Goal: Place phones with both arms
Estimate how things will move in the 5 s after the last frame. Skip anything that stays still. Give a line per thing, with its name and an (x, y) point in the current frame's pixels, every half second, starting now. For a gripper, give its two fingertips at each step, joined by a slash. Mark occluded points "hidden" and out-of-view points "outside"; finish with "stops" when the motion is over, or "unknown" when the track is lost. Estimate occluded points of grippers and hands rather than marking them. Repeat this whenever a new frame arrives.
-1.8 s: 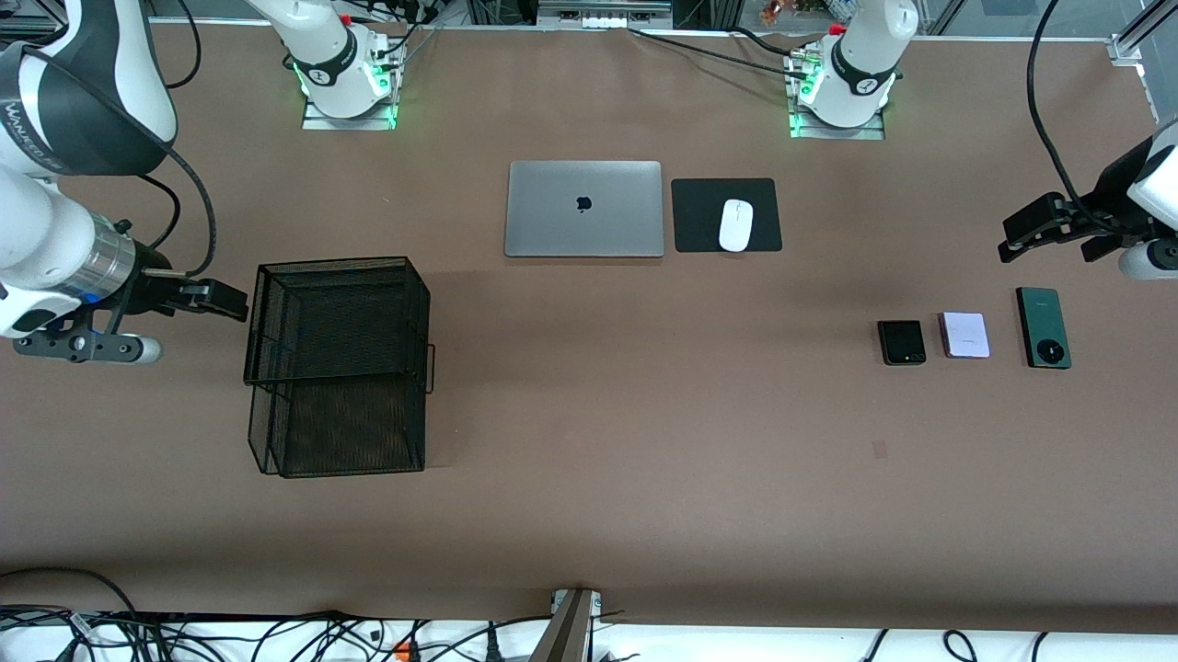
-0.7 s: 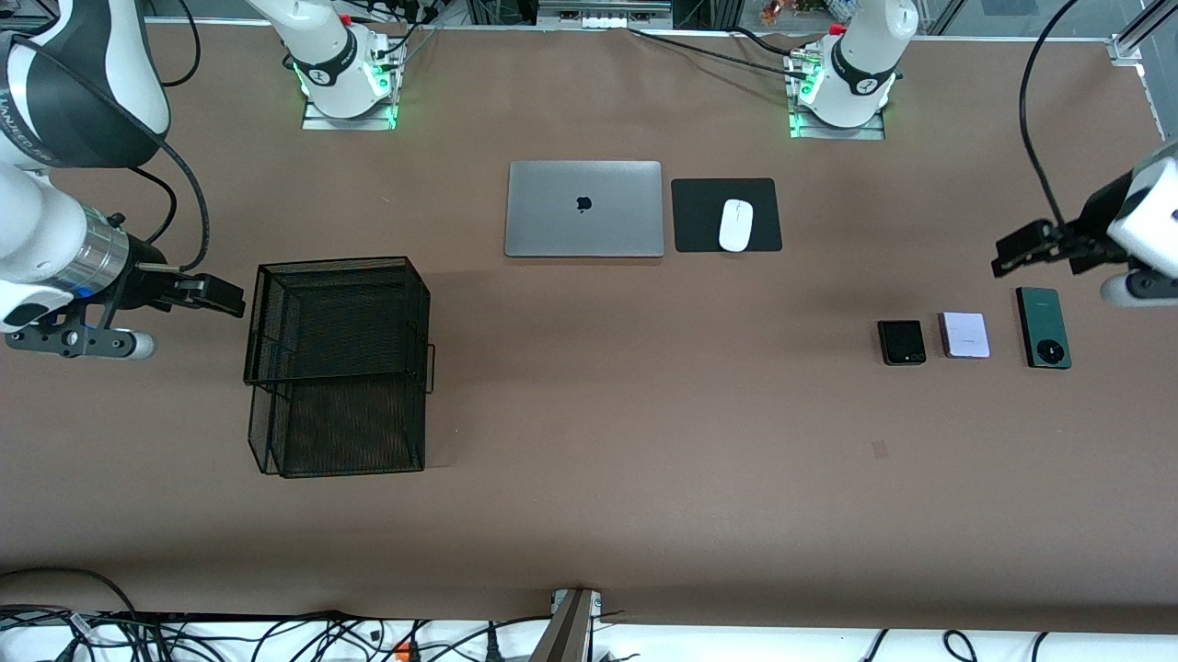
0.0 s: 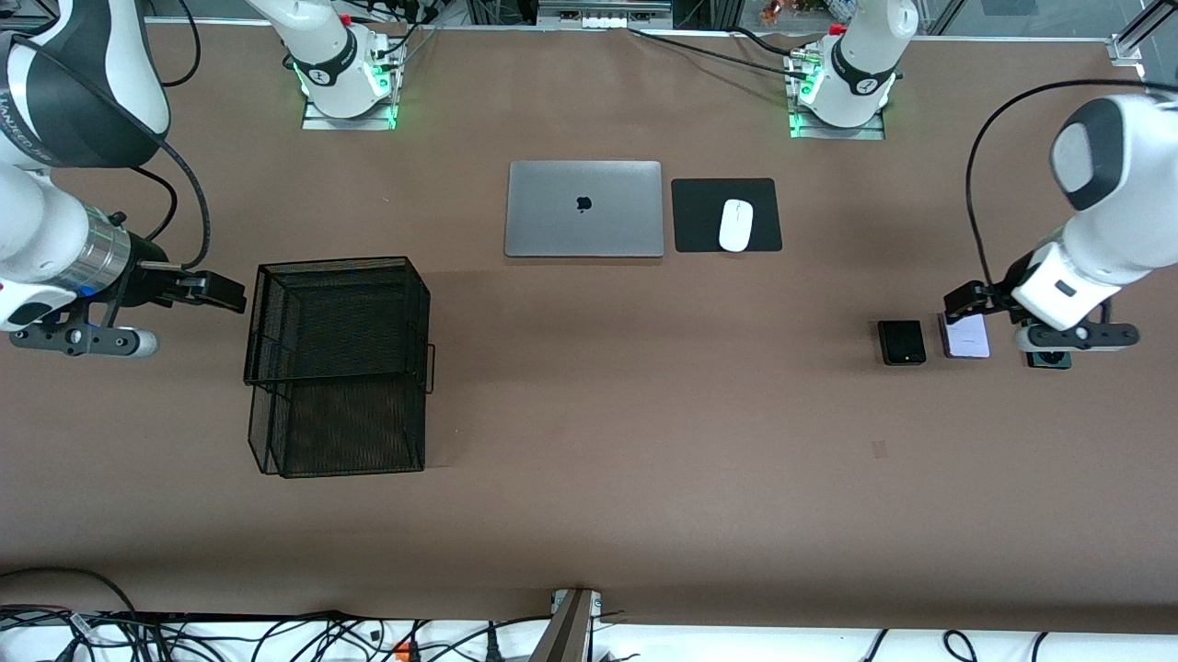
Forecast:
small black flip phone: (902, 342) (902, 342) (902, 342) (902, 342) (902, 342) (905, 347) (897, 372) (781, 373) hidden hidden (556, 331)
robot's left gripper: (947, 318)/(1007, 318) (903, 314)/(955, 314) (890, 326)/(938, 326) (880, 336)/(927, 336) (877, 341)/(923, 341) (885, 346)/(923, 346) (878, 372)/(918, 372) (766, 378)/(805, 375) (644, 352)/(684, 344) (553, 326)/(593, 322) (538, 328)/(576, 327)

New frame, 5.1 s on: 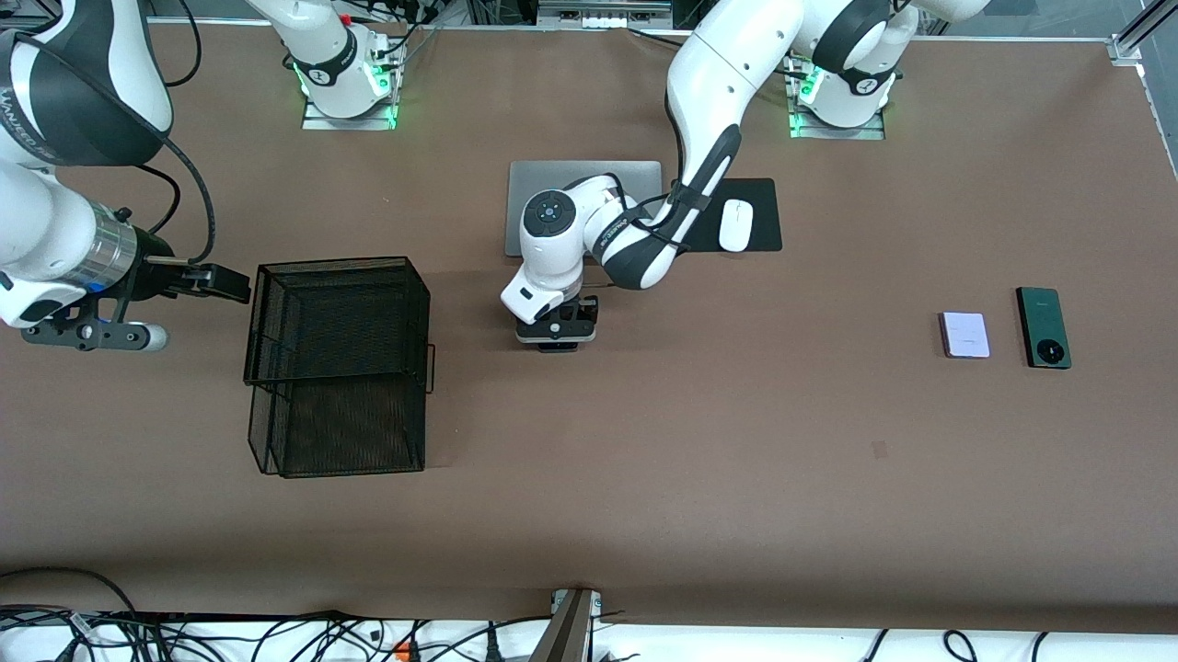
robot's left gripper: (537, 328)/(575, 328) (550, 342)/(598, 337) (672, 357)/(726, 351) (817, 346)/(874, 346) (925, 336)/(982, 339) (958, 334)/(1011, 332) (954, 339)/(1003, 338) (948, 338)/(996, 340) (942, 338)/(990, 340) (933, 339)/(978, 344) (936, 346)/(975, 352)
robot's right gripper: (179, 293)/(244, 298) (180, 296)/(245, 302) (234, 294)/(299, 295) (414, 294)/(475, 290) (513, 316)/(565, 315) (532, 320)/(581, 315) (531, 331)/(579, 325) (528, 331)/(575, 325) (532, 335)/(578, 329) stops

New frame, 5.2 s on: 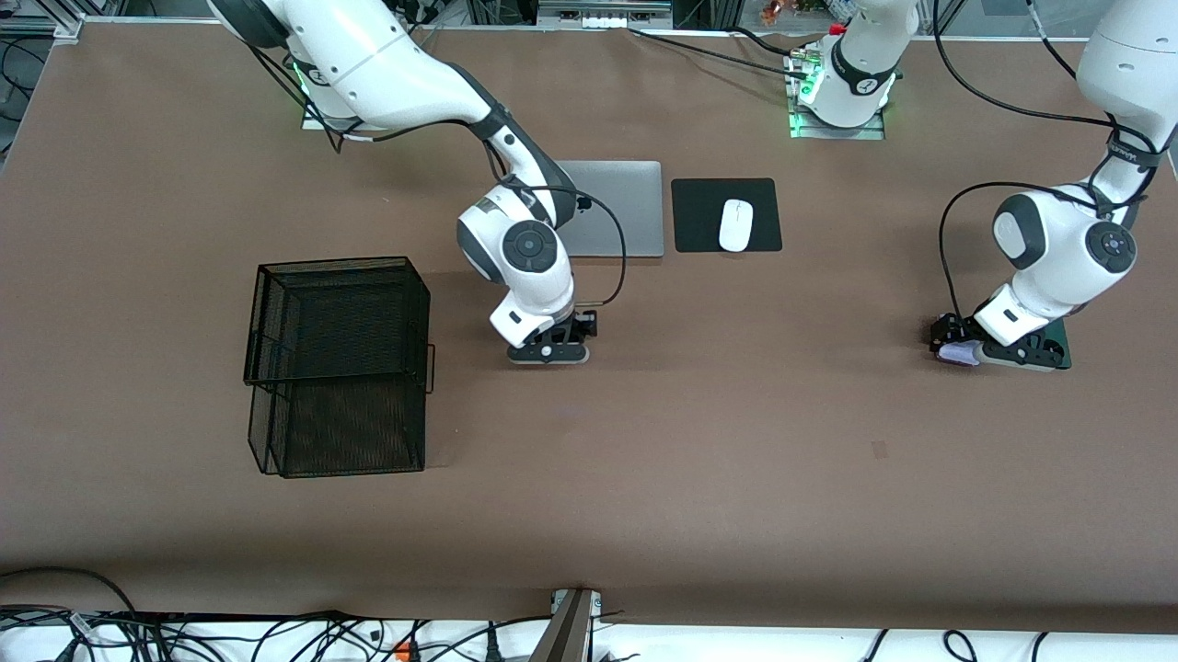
small black flip phone: (556, 338) hidden hidden (300, 331) (301, 334) stops
lavender flip phone: (961, 342) (902, 363) hidden hidden hidden (584, 334) (585, 336) hidden hidden hidden hidden
robot's left gripper: (935, 347)/(974, 354) (897, 375)/(938, 379) (766, 380)/(806, 373) (629, 350)/(670, 340) (564, 347)/(605, 340) (566, 345)/(605, 341) (564, 346)/(610, 341) (623, 357)/(674, 351) (762, 321)/(818, 321) (923, 322)/(982, 332) (1028, 322)/(1088, 326)
robot's right gripper: (539, 340)/(579, 340) (446, 355)/(493, 355) (313, 346)/(365, 339) (275, 337)/(323, 331) (276, 335)/(322, 330) (275, 341)/(323, 338) (263, 352)/(319, 347) (277, 341)/(337, 338) (417, 325)/(476, 326) (554, 346)/(606, 347) (577, 343)/(624, 332)

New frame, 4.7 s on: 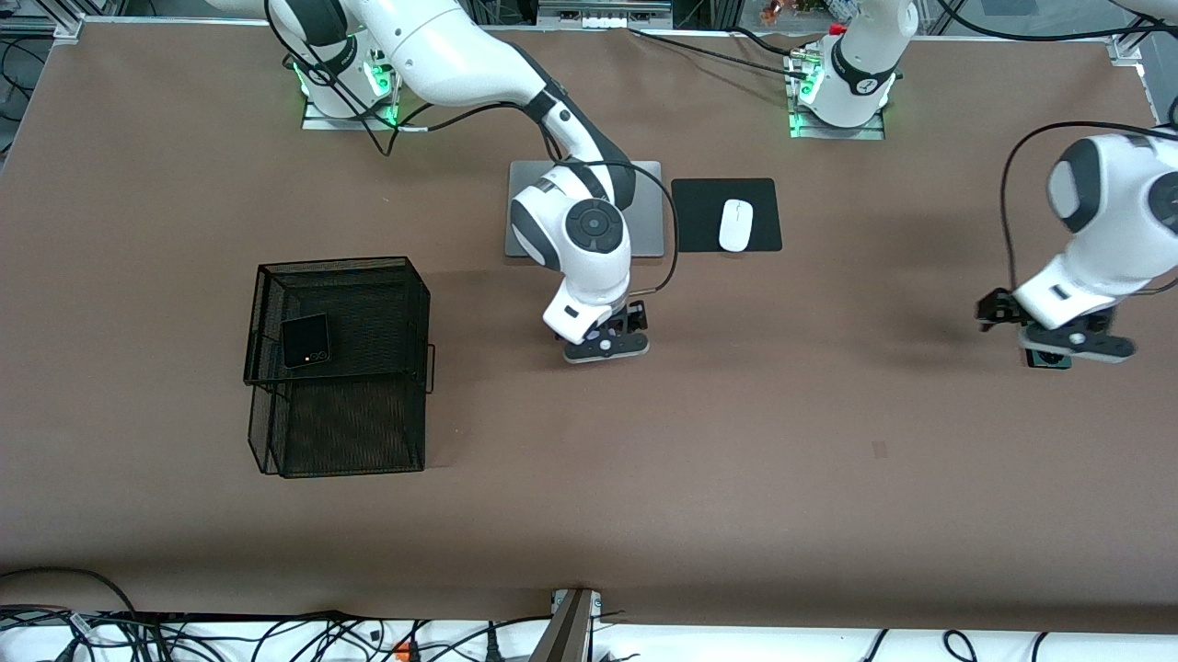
dark green smartphone: (1044, 327) (1044, 327) (1044, 327) (1044, 327) (1044, 327) (1044, 327) (1045, 328) (1040, 340) (1029, 360) (1011, 380) (903, 390)
robot's left gripper: (988, 327)/(1049, 337) (1039, 319)/(1096, 320) (1038, 312)/(1089, 309) (1029, 318)/(1079, 315) (1024, 321)/(1074, 322) (1018, 324)/(1066, 327) (1022, 327)/(1062, 329) (1028, 331)/(1068, 333) (1039, 343)/(1080, 345) (988, 380)/(1028, 380) (880, 391)/(918, 387)
robot's right gripper: (576, 342)/(625, 336) (574, 345)/(619, 330) (573, 349)/(617, 333) (571, 349)/(614, 332) (570, 349)/(612, 332) (575, 348)/(612, 333) (555, 363)/(598, 352) (416, 394)/(468, 388) (301, 429)/(353, 427) (318, 426)/(364, 425) (318, 418)/(365, 419)

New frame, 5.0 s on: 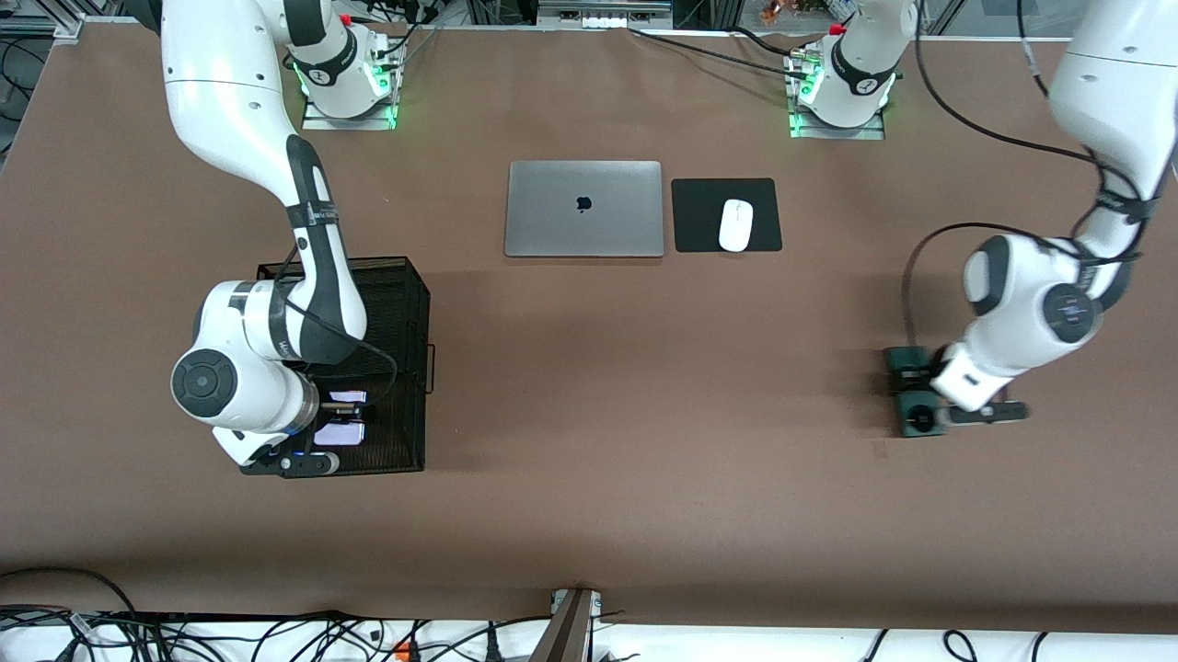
dark green smartphone: (915, 392) (768, 370) (653, 340) (603, 343) (603, 356) stops
robot's left gripper: (891, 390)/(930, 388) (743, 369)/(781, 362) (613, 321)/(652, 319) (578, 347)/(616, 345) (576, 356)/(622, 353) (620, 383)/(672, 376) (765, 385)/(826, 376) (884, 340)/(956, 330) (962, 275)/(1043, 270) (979, 246)/(1059, 246) (981, 245)/(1061, 246)
robot's right gripper: (318, 418)/(364, 418) (315, 424)/(366, 424) (278, 412)/(335, 412) (265, 387)/(325, 388) (276, 383)/(336, 384) (302, 374)/(362, 377) (450, 355)/(508, 356) (557, 357)/(609, 355) (577, 357)/(625, 354) stops

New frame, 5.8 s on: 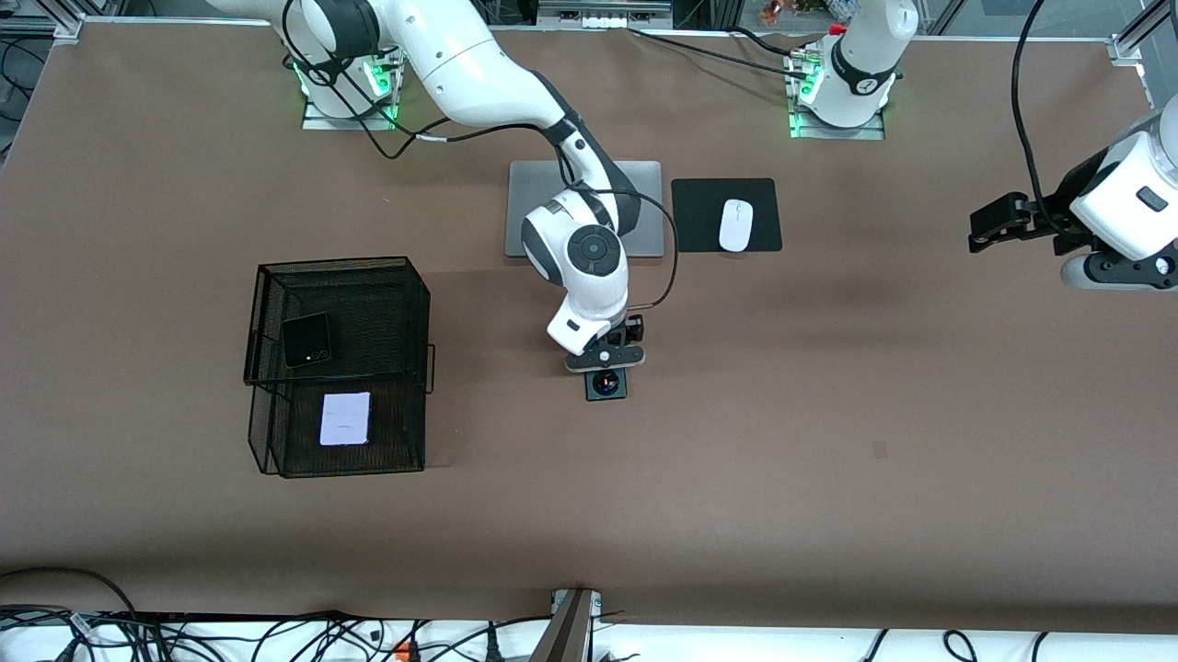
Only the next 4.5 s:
dark green smartphone: (604, 357) (577, 369) (551, 381) (468, 376) (382, 343) (359, 330) (365, 327) stops
robot's right gripper: (583, 351)/(622, 347) (584, 352)/(622, 348) (544, 369)/(587, 369) (435, 369)/(482, 367) (338, 329)/(386, 325) (334, 309)/(377, 307) (341, 312)/(384, 309) (343, 316)/(393, 312) (331, 316)/(386, 310) (258, 305)/(323, 302)

